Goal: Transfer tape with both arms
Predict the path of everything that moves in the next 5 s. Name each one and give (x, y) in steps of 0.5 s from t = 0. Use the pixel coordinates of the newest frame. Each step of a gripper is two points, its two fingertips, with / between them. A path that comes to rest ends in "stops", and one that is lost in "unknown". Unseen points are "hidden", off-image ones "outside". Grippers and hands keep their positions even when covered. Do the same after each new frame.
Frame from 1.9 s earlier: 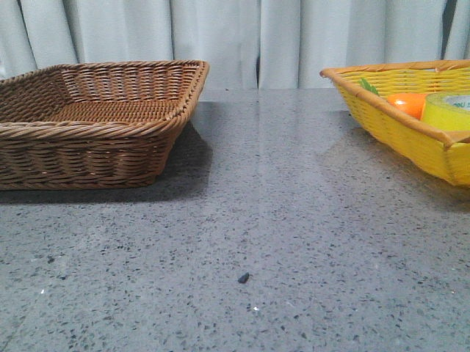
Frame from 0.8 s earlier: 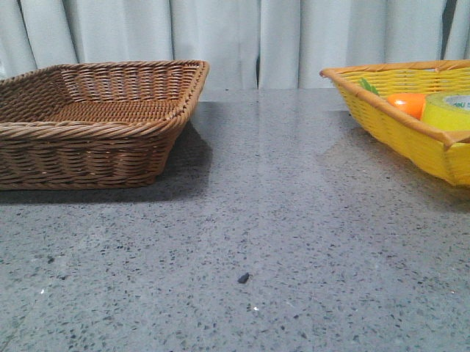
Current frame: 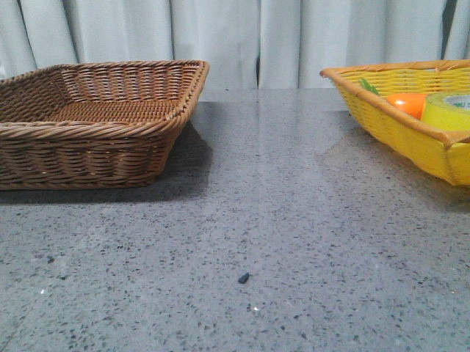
yellow tape roll: (469, 123) (469, 123) (469, 123) (469, 123) (469, 123) (469, 123) (469, 123) (469, 123) (469, 123) (469, 117) (405, 27)
right gripper: outside outside outside outside outside outside outside outside (426, 134)/(463, 128) (432, 131)/(463, 125) (350, 29)/(376, 25)

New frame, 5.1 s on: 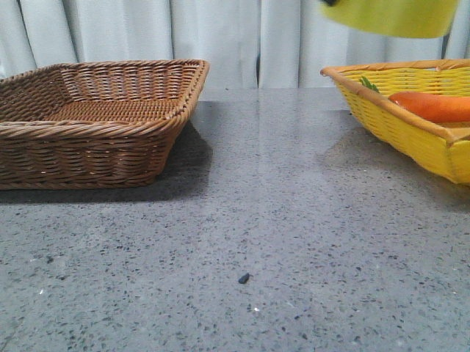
yellow tape roll: (389, 4) (292, 106) (283, 148) (283, 149) (283, 149) (283, 149) (282, 149) (281, 149) (277, 148) (278, 111) hidden
left gripper: outside outside outside outside outside outside outside (285, 115)/(341, 143) (305, 164)/(329, 175) (305, 114)/(328, 125) outside
right gripper: (330, 4)/(354, 0) (232, 122)/(261, 115) (232, 140)/(261, 133) (236, 86)/(267, 84) outside outside outside outside outside outside outside

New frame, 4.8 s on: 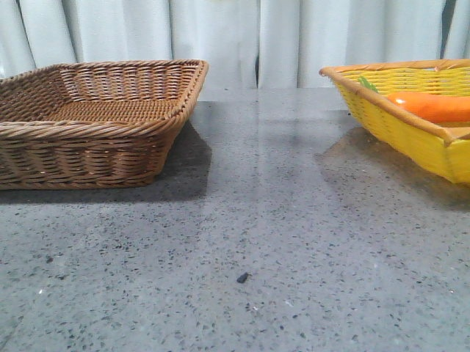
yellow tape roll: hidden (101, 76) (97, 107) (96, 114) stops
left gripper: outside (125, 82)/(147, 89) (127, 117)/(149, 123) outside outside outside outside outside outside outside outside

